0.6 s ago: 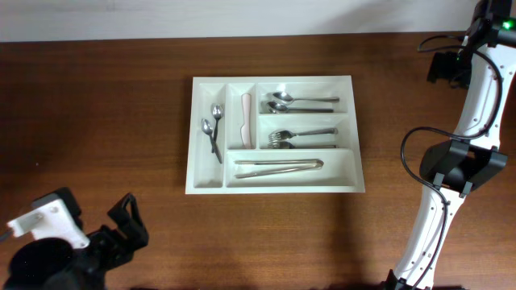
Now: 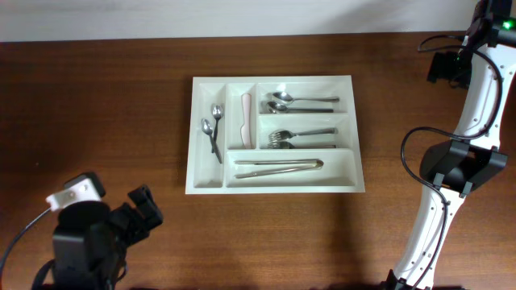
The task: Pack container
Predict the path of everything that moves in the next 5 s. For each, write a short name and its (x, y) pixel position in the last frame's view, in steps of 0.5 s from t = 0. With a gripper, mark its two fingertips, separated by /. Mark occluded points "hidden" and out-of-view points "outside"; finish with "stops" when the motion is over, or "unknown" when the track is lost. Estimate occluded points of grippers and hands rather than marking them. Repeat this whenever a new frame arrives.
robot's left gripper: (102, 213)/(147, 189) (137, 161)/(181, 160) (141, 178)/(185, 182) (132, 187)/(177, 190) (137, 192)/(181, 196) stops
robot's right gripper: (435, 81)/(475, 90) (435, 81)/(475, 90) (435, 81)/(475, 90) (435, 81)/(475, 90) (435, 81)/(475, 90) (435, 81)/(475, 90) (435, 81)/(475, 90) (435, 81)/(475, 90) (418, 76)/(458, 82) (461, 0)/(509, 17) (477, 27)/outside

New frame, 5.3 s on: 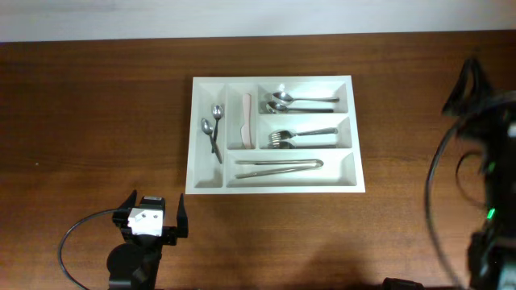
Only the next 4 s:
robot's right gripper: (466, 62)/outside (399, 145)/(450, 137) (387, 161)/(434, 156) (378, 167)/(421, 163) (361, 177)/(400, 177) stops

